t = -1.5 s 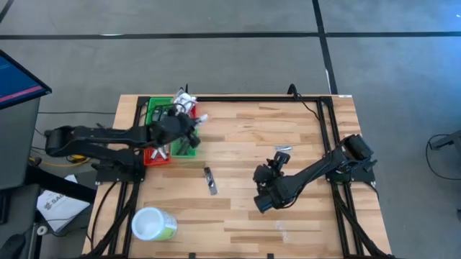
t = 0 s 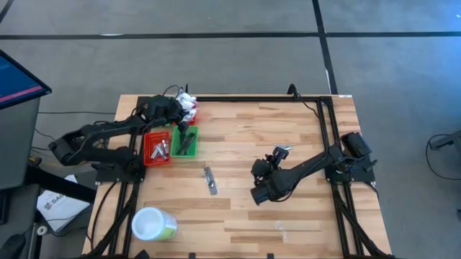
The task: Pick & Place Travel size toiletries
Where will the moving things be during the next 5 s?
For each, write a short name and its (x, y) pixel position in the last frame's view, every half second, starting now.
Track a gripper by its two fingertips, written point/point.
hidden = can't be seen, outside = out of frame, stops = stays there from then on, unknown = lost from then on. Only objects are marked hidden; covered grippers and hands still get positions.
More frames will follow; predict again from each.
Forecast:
robot's left gripper: (188, 111)/(188, 112) (184, 106)/(186, 109) (181, 101)/(187, 106) (195, 113)/(199, 120) (203, 123)/(205, 130) (205, 126)/(208, 132) stops
robot's right gripper: (263, 159)/(265, 155) (263, 157)/(265, 153) (268, 152)/(270, 149) (280, 146)/(282, 143) (288, 146)/(289, 144) (286, 147)/(287, 144) (286, 149)/(287, 142) (286, 148)/(287, 141) (287, 153)/(287, 146) (285, 149)/(285, 147) (277, 147)/(277, 145)

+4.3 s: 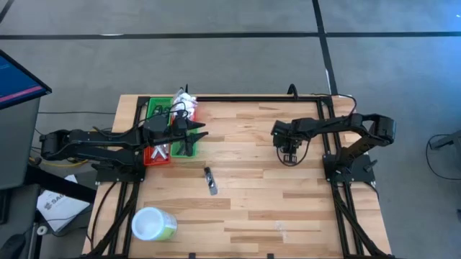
small silver tube: hidden hidden (250, 143) (244, 144) (235, 145) (227, 146) (225, 147) (224, 147) (220, 146) (201, 139) (185, 134)
robot's left gripper: (206, 125)/(208, 132) (206, 125)/(208, 132) (208, 132)/(209, 140) (209, 136)/(210, 143) (217, 140)/(218, 148) (222, 141)/(222, 150) (223, 142)/(223, 151) (223, 144)/(223, 148) (222, 142)/(223, 146) (208, 136)/(209, 140) (188, 130)/(190, 133)
robot's right gripper: (285, 150)/(285, 147) (284, 149)/(284, 147) (264, 146)/(264, 144) (240, 147)/(240, 145) (230, 147)/(230, 145) (225, 149)/(225, 146) (223, 150)/(222, 147) (222, 151)/(221, 148) (221, 153)/(220, 146) (227, 154)/(225, 143) (234, 156)/(233, 147)

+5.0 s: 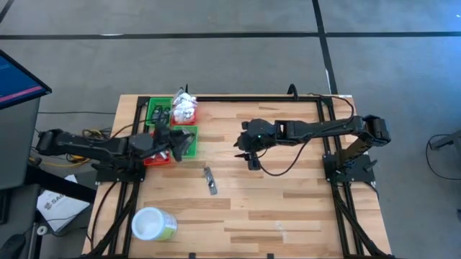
small silver tube: (185, 134) hidden hidden hidden hidden hidden (163, 145) stops
robot's left gripper: (188, 130)/(190, 133) (173, 132)/(176, 133) (161, 140)/(164, 141) (158, 145)/(161, 146) (158, 145)/(162, 147) (165, 145)/(168, 147) (197, 161)/(198, 165) (203, 170)/(204, 174) (204, 177)/(205, 181) (209, 180)/(210, 184) (213, 180)/(214, 184)
robot's right gripper: (234, 156)/(233, 147) (239, 159)/(238, 152) (241, 161)/(240, 154) (241, 166)/(240, 159) (241, 170)/(240, 163) (240, 170)/(240, 163) (239, 176)/(238, 170) (236, 186)/(235, 179) (229, 181)/(228, 175) (228, 182)/(228, 176) (228, 185)/(228, 179)

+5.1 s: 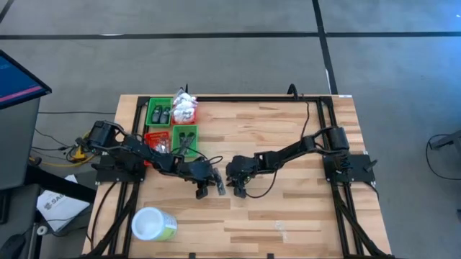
robot's left gripper: (214, 180)/(215, 184) (215, 177)/(216, 181) (215, 177)/(216, 181) (216, 179)/(216, 179) (217, 174)/(217, 175) (217, 182)/(217, 184) (216, 185)/(216, 186) (216, 184)/(216, 185) (216, 183)/(216, 184) (217, 179)/(217, 179) (218, 178)/(218, 178)
robot's right gripper: (226, 186)/(226, 181) (223, 192)/(223, 188) (220, 189)/(220, 188) (219, 185)/(219, 185) (227, 184)/(227, 184) (226, 179)/(226, 173) (222, 180)/(223, 173) (225, 181)/(226, 176) (223, 180)/(225, 175) (221, 181)/(222, 177) (221, 177)/(221, 177)

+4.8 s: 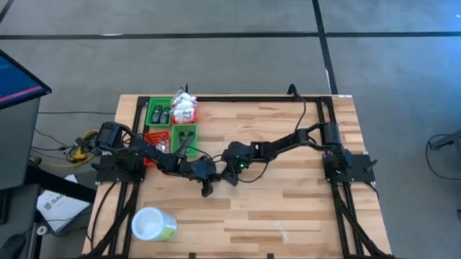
dark comb in clear wrapper: (219, 176) (218, 176) (215, 170) (211, 166) (207, 163) (205, 163) (203, 163) (201, 163) (188, 143) stops
robot's left gripper: (218, 178)/(218, 178) (217, 176)/(217, 176) (218, 172)/(218, 172) (213, 168)/(213, 168) (205, 157)/(206, 162) (201, 157)/(203, 165) (202, 165)/(202, 166) (200, 164)/(200, 164) (187, 146)/(187, 146) (181, 139)/(181, 139) (180, 136)/(180, 136)
robot's right gripper: (221, 179)/(222, 178) (221, 178)/(221, 178) (214, 169)/(214, 169) (207, 159)/(207, 159) (206, 162)/(206, 162) (205, 164)/(205, 164) (205, 164)/(205, 164) (207, 163)/(207, 162) (211, 164)/(211, 162) (217, 182)/(216, 180) (223, 189)/(223, 187)

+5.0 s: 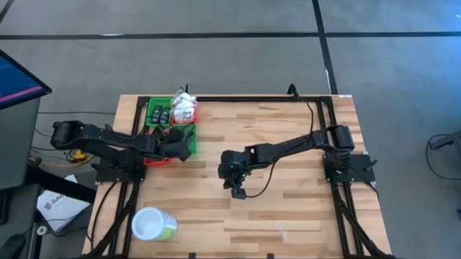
robot's left gripper: (180, 136)/(180, 136) (179, 136)/(182, 139) (182, 136)/(188, 143) (190, 147)/(193, 157) (184, 151)/(186, 160) (177, 152)/(177, 160) (175, 166)/(172, 173) (181, 154)/(179, 161) (185, 157)/(183, 164) stops
robot's right gripper: (223, 189)/(223, 187) (228, 196)/(228, 195) (231, 192)/(231, 192) (247, 174)/(247, 173) (259, 153)/(259, 152) (273, 136)/(273, 135) (274, 138)/(274, 138) (272, 143)/(272, 142) (272, 147)/(272, 146) (270, 151)/(271, 150) (263, 151)/(263, 150)

